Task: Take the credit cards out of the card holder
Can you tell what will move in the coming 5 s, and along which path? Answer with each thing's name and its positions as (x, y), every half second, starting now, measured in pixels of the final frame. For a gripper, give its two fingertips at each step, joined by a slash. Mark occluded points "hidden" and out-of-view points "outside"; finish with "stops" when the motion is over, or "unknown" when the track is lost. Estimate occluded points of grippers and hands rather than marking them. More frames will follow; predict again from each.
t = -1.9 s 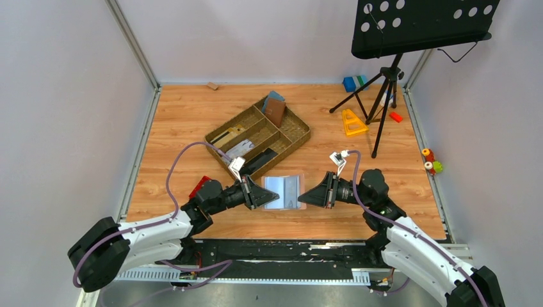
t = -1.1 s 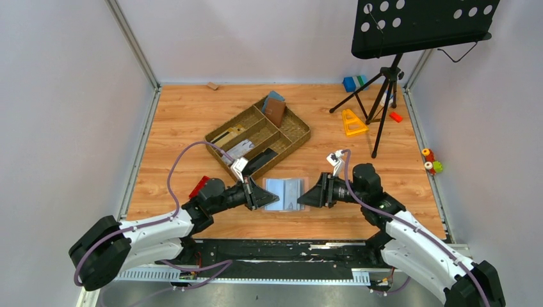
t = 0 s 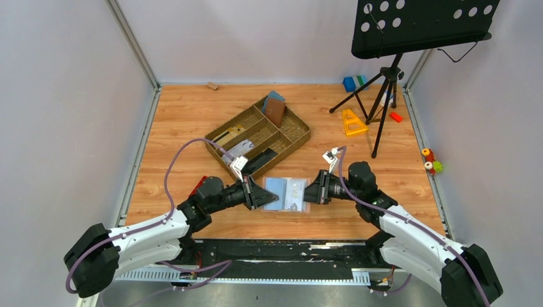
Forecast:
card holder with clear blue sleeves: (287, 194) (286, 195) (286, 195) (285, 195) (285, 196) (290, 198) (293, 199) (293, 197) (295, 195) stops
robot's left gripper: (278, 196)/(278, 196) (277, 197)/(277, 197) (281, 198)/(281, 198) (277, 195)/(283, 198) (285, 199)/(295, 202) (283, 200)/(288, 201) (282, 200)/(282, 200) (281, 199)/(281, 199) (280, 197)/(280, 197) (282, 196)/(282, 196) (286, 197)/(286, 197)
robot's right gripper: (295, 196)/(296, 196) (294, 198)/(295, 197) (291, 199)/(292, 199) (292, 197)/(294, 197) (293, 197)/(295, 197) (299, 197)/(301, 197) (301, 201)/(303, 201) (309, 197)/(319, 197) (302, 195)/(307, 193) (297, 193)/(300, 193) (293, 190)/(297, 191)

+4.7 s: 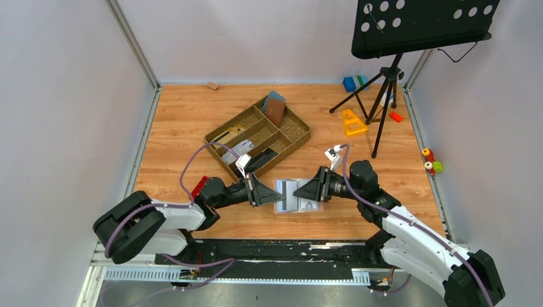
card holder with clear blue sleeves: (298, 196) (299, 195) (298, 193) (299, 193) (300, 193) (296, 192) (269, 172) (238, 161) (218, 154) (214, 150) (210, 145)
white card with black stripe: (290, 196) (291, 195) (291, 193) (291, 193) (292, 193) (297, 192) (302, 186) (285, 166) (268, 152) (257, 150) (245, 148)
silver printed card: (308, 196) (309, 195) (309, 193) (310, 193) (311, 193) (308, 192) (278, 169) (244, 159) (225, 153) hidden hidden
robot's left gripper: (284, 197)/(284, 197) (285, 195)/(285, 195) (284, 194)/(284, 194) (284, 194)/(284, 194) (285, 195)/(285, 195) (282, 193)/(282, 193) (260, 176)/(260, 176) (232, 175)/(232, 175) (203, 158)/(203, 158) (196, 153)/(196, 153) (195, 153)/(195, 153)
robot's right gripper: (294, 192)/(297, 192) (295, 191)/(297, 191) (299, 190)/(299, 190) (296, 190)/(296, 190) (295, 191)/(295, 191) (301, 190)/(302, 190) (308, 185)/(308, 185) (301, 169)/(302, 169) (264, 142)/(265, 143) (251, 135)/(251, 136) (244, 138)/(245, 139)

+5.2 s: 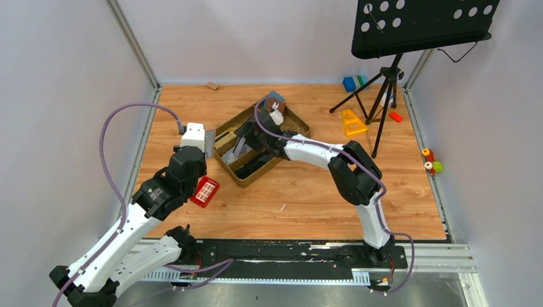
card holder with clear blue sleeves: (209, 143) (217, 148) (252, 169) (276, 182) (279, 179) (280, 179) (281, 181) stops
silver printed card: hidden (221, 147) (259, 168) (286, 180) (290, 177) (291, 178) (291, 180) stops
robot's left gripper: (195, 153)/(195, 153) (204, 155)/(204, 155) (243, 175)/(243, 175) (263, 181)/(263, 181) (265, 182)/(265, 182) (260, 179)/(262, 180) (252, 183)/(259, 185) (276, 190)/(279, 191) (278, 193)/(280, 194) (279, 191)/(281, 191) (282, 192)/(283, 192)
robot's right gripper: (237, 131)/(247, 139) (255, 134)/(267, 139) (273, 166)/(283, 161) (288, 179)/(298, 171) (291, 185)/(298, 179) (295, 185)/(295, 185) (298, 190)/(299, 190) (292, 189)/(292, 189) stops

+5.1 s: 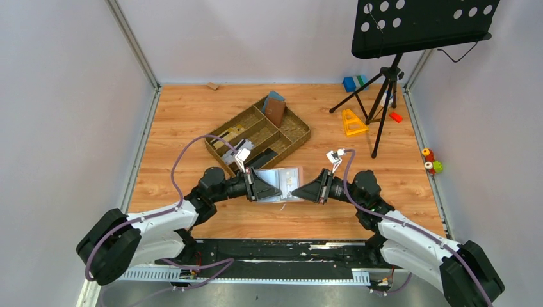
card holder with clear blue sleeves: (279, 185) (279, 193) (284, 186) (287, 176) (285, 176) (284, 179) (284, 183) (284, 189) (283, 191) (281, 193) (286, 191)
silver printed card: (289, 183) (287, 188) (292, 181) (296, 173) (295, 173) (292, 176) (292, 179) (293, 187) (291, 190) (289, 192) (294, 191)
robot's left gripper: (281, 192)/(281, 192) (281, 193)/(281, 193) (266, 191)/(274, 194) (269, 197)/(278, 199) (275, 189)/(284, 191) (274, 182)/(284, 182) (281, 179)/(281, 179) (282, 185)/(282, 185) (278, 189)/(278, 189) (263, 185)/(273, 186) (261, 184)/(269, 186)
robot's right gripper: (292, 192)/(292, 192) (292, 193)/(292, 193) (298, 187)/(298, 187) (304, 178)/(305, 178) (301, 178)/(301, 178) (298, 182)/(298, 182) (297, 186)/(298, 186) (295, 183)/(297, 183) (296, 185)/(297, 184) (295, 186)/(295, 186) (301, 186)/(302, 186)

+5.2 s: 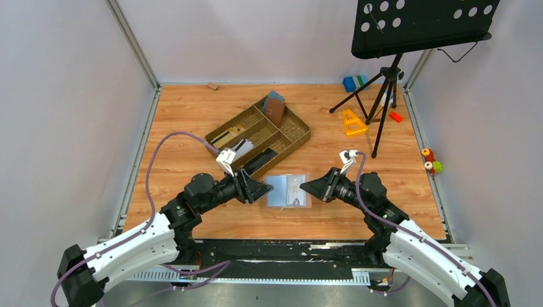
card holder with clear blue sleeves: (288, 191) (286, 192) (288, 196) (289, 196) (289, 196) (290, 193) (290, 192) (293, 192) (303, 189) (310, 187) (311, 186)
silver printed card: (296, 191) (294, 191) (295, 193) (295, 193) (296, 192) (297, 189) (296, 189) (291, 192) (274, 171) hidden hidden
robot's left gripper: (266, 184)/(273, 186) (283, 194)/(286, 195) (289, 199)/(289, 199) (284, 195)/(284, 195) (290, 196)/(291, 195) (287, 190)/(287, 190) (290, 189)/(290, 189) (286, 189)/(286, 189) (273, 175)/(273, 175) (242, 149)/(242, 149) (238, 144)/(238, 144)
robot's right gripper: (301, 186)/(302, 186) (298, 185)/(298, 185) (298, 182)/(298, 182) (300, 184)/(300, 185) (299, 182)/(299, 182) (301, 179)/(301, 179) (300, 181)/(300, 181) (308, 182)/(308, 182) (316, 181)/(316, 181) (323, 179)/(324, 179) (322, 177)/(323, 177)

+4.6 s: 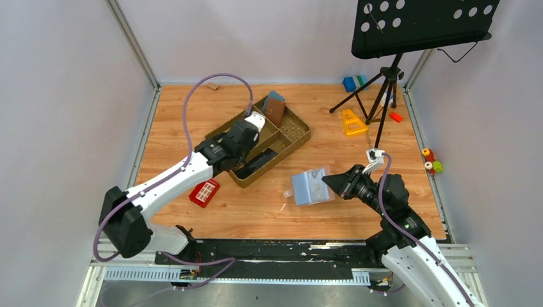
card holder with clear blue sleeves: (311, 187) (311, 186) (310, 186) (305, 184) (300, 184) (300, 178) (303, 175) (303, 181) (303, 191) (302, 199) (303, 199)
robot's left gripper: (239, 148)/(239, 148) (238, 146)/(238, 146) (236, 134)/(243, 143) (234, 144)/(254, 157) (258, 185)/(273, 192) (281, 190)/(285, 191) (286, 188)/(286, 188) (286, 192)/(286, 192) (287, 197)/(287, 197) (288, 203)/(293, 203) (289, 199)/(295, 197)
robot's right gripper: (323, 178)/(324, 178) (322, 177)/(322, 177) (322, 176)/(323, 176) (318, 176)/(319, 176) (314, 176)/(314, 176) (316, 171)/(316, 172) (318, 168)/(318, 168) (317, 174)/(317, 174) (314, 184)/(314, 184) (312, 194)/(313, 194) (314, 192)/(315, 192)

